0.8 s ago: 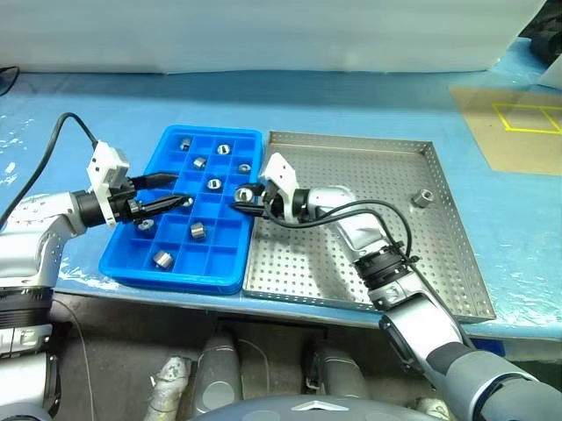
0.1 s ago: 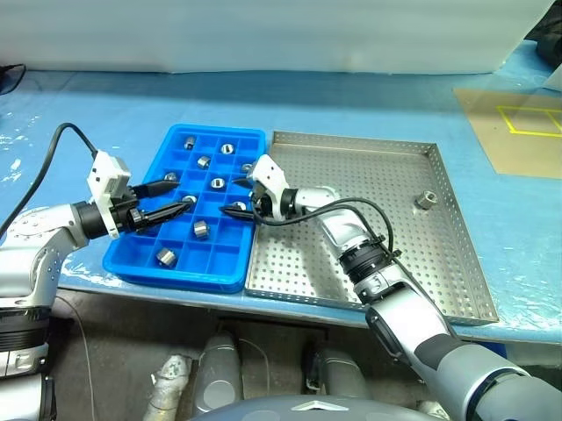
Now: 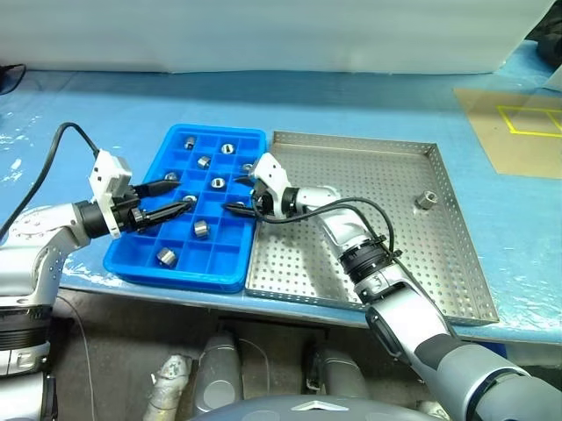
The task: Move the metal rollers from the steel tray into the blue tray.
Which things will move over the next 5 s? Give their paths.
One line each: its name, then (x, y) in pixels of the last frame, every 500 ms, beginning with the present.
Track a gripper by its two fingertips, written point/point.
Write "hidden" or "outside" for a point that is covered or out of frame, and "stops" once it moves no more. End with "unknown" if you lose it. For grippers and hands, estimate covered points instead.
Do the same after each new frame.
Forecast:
metal roller: (426, 200) (426, 200) (395, 189) (397, 190) hidden hidden hidden hidden hidden hidden hidden
left gripper: (194, 203)/(181, 182) (247, 181)/(238, 160) (327, 203)/(322, 180) (319, 209)/(313, 186) (313, 209)/(307, 187) (309, 209)/(303, 187) (307, 211)/(301, 188) (305, 211)/(300, 189) (303, 212)/(297, 190) stops
right gripper: (221, 206)/(234, 179) (302, 153)/(326, 136) (393, 161)/(418, 156) (393, 182)/(418, 177) (395, 183)/(417, 178) (395, 183)/(414, 179) (401, 183)/(423, 180) (408, 175)/(434, 171) (392, 162)/(421, 160) (385, 165)/(412, 164) (390, 186)/(416, 184)

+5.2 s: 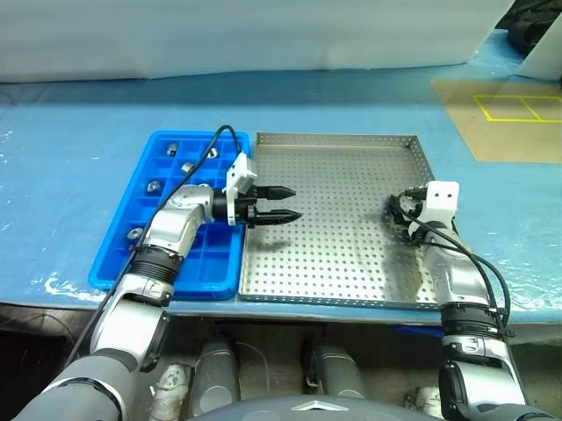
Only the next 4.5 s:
metal roller: hidden hidden hidden hidden (227, 212) (248, 208) (255, 207) (256, 207) (241, 211) (236, 212)
metal roller: hidden hidden hidden hidden (299, 147) (246, 223) (238, 258) (240, 262) (229, 263) (223, 265)
left gripper: (302, 215)/(297, 193) (302, 217)/(297, 195) (304, 220)/(299, 198) (299, 218)/(293, 196) (231, 218)/(232, 193) (202, 265)/(198, 235) (199, 273)/(192, 242) (213, 245)/(207, 217) (251, 208)/(242, 187) (263, 201)/(253, 181)
right gripper: (392, 196)/(417, 193) (393, 196)/(414, 193) (408, 190)/(421, 188) (405, 168)/(419, 166) (294, 151)/(306, 142) (247, 230)/(251, 215) (242, 257)/(241, 235) (251, 217)/(255, 192) (302, 186)/(317, 167) (318, 184)/(337, 168)

